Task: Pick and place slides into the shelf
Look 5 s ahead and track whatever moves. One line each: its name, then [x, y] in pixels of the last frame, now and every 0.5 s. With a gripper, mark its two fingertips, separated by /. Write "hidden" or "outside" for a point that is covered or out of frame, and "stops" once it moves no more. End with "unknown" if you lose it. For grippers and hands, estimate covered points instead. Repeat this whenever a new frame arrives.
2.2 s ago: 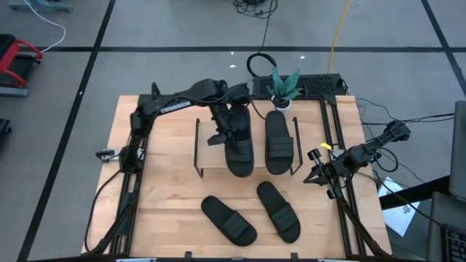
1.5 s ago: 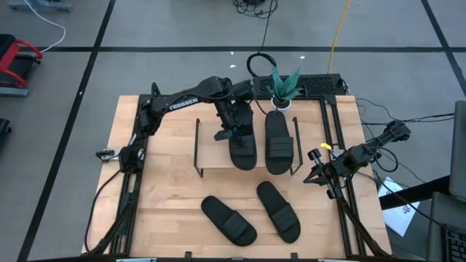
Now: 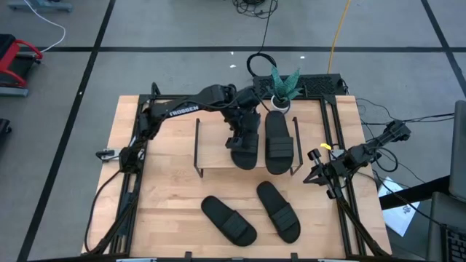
robot's left gripper: [252, 135]/[247, 147] [239, 130]/[234, 140] [226, 146]/[226, 146] [228, 146]/[228, 146] [230, 152]/[230, 152] [234, 154]/[234, 154] [227, 175]/[227, 175] [202, 169]/[202, 169] [213, 160]/[213, 160] [204, 154]/[204, 154] [204, 155]/[204, 156]
robot's right gripper: [304, 182]/[304, 182] [304, 182]/[304, 182] [304, 182]/[304, 182] [304, 182]/[304, 182] [304, 182]/[304, 182] [304, 182]/[304, 182] [304, 182]/[304, 182] [301, 183]/[301, 183] [300, 179]/[300, 179] [284, 185]/[284, 185] [270, 182]/[270, 182]

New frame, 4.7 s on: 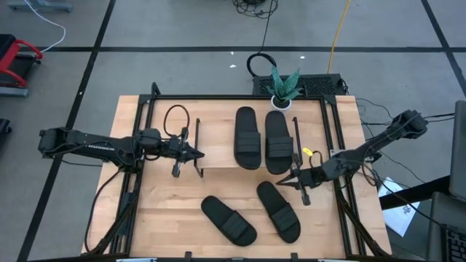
robot's left gripper: [204, 155]/[204, 156] [204, 155]/[204, 156] [204, 158]/[204, 159] [204, 159]/[203, 160] [203, 162]/[203, 163] [196, 184]/[195, 185] [189, 206]/[189, 206] [196, 204]/[196, 204] stops
robot's right gripper: [276, 183]/[276, 183] [270, 177]/[270, 177] [273, 183]/[273, 183] [283, 186]/[283, 186] [275, 175]/[275, 175] [280, 193]/[280, 193] [288, 211]/[288, 211] [295, 221]/[295, 221] [306, 235]/[306, 235] [296, 234]/[295, 233] [296, 238]/[292, 228]

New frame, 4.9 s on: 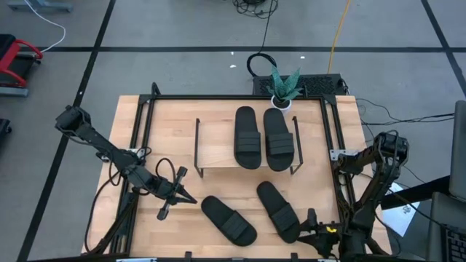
black slide sandal: [279, 212] [279, 212] [276, 207] [273, 201] [270, 195] [270, 186] [273, 177] stops
robot's right gripper: [297, 240]/[293, 231] [291, 231]/[287, 221] [279, 216]/[278, 207] [276, 206]/[276, 205] [272, 200]/[272, 200] [272, 185]/[272, 185] [272, 176]/[272, 175] [272, 183]/[272, 181] [269, 187]/[272, 177] [273, 202]/[273, 198] [269, 212]/[269, 212]

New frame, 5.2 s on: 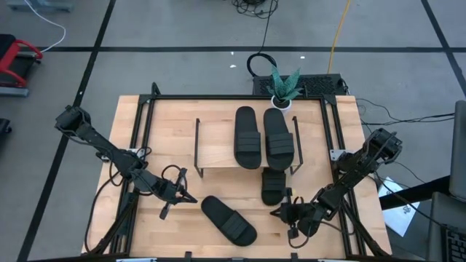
black slide sandal: [274, 177] [274, 177] [274, 174] [274, 169] [274, 167] [274, 167] [274, 167] [274, 167] [274, 167] [274, 161] [274, 159]
robot's left gripper: [197, 202]/[197, 202] [197, 202]/[197, 202] [197, 202]/[197, 202] [197, 202]/[197, 202] [197, 202]/[197, 202] [195, 215]/[195, 215] stops
robot's right gripper: [270, 213]/[270, 213] [272, 213]/[272, 213] [271, 205]/[271, 205] [271, 195]/[271, 195] [275, 202]/[275, 202] [291, 193]/[291, 193] [289, 199]/[289, 199] [276, 204]/[276, 204] [270, 200]/[270, 200] [272, 190]/[272, 190] [269, 201]/[269, 201]

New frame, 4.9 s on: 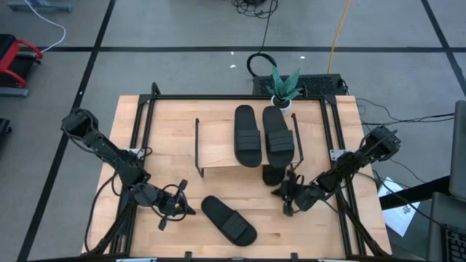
robot's left gripper: [195, 214]/[195, 214] [198, 207]/[198, 207] [193, 211]/[193, 212] [192, 212]/[192, 212] [192, 212]/[192, 212] [192, 212]/[192, 212] [193, 196]/[193, 196] [196, 168]/[196, 168] [198, 164]/[198, 164] [202, 169]/[202, 170] [185, 148]/[185, 148]
robot's right gripper: [271, 193]/[271, 193] [283, 198]/[283, 198] [301, 168]/[301, 168] [302, 153]/[302, 153] [304, 148]/[304, 148] [305, 139]/[305, 139] [303, 143]/[303, 143] [303, 144]/[303, 144] [299, 148]/[299, 148] stops

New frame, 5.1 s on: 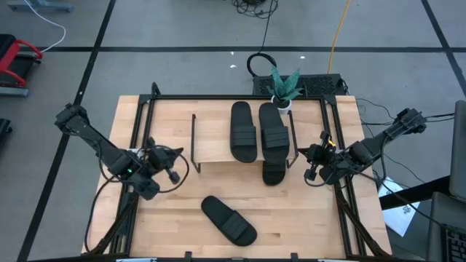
black slide sandal: [243, 132] [243, 132] [246, 132] [247, 137] [247, 139] [247, 139] stops
black slide sandal: [274, 133] [274, 133] [276, 133] [278, 138] [279, 141] [279, 142] [280, 142] [280, 142] [279, 143] stops
wooden shelf with metal frame: [244, 140] [244, 140] [246, 140] [247, 145] [248, 146] [248, 146] [248, 146] [248, 146] [247, 147] stops
robot's left gripper: [184, 148]/[184, 148] [189, 150]/[189, 150] [199, 155]/[199, 155] [200, 161]/[200, 161] [200, 160]/[200, 160] [198, 158]/[198, 158] [195, 154]/[195, 154] [186, 150]/[187, 150] [186, 173]/[186, 173] [201, 207]/[201, 207] [184, 184]/[184, 184]
robot's right gripper: [298, 149]/[298, 149] [298, 149]/[298, 149] [298, 150]/[298, 150] [298, 156]/[298, 156] [299, 162]/[299, 162] [301, 157]/[301, 157] [306, 149]/[306, 149] [307, 147]/[307, 147] [300, 167]/[300, 167] [301, 178]/[301, 178] [301, 182]/[301, 182]

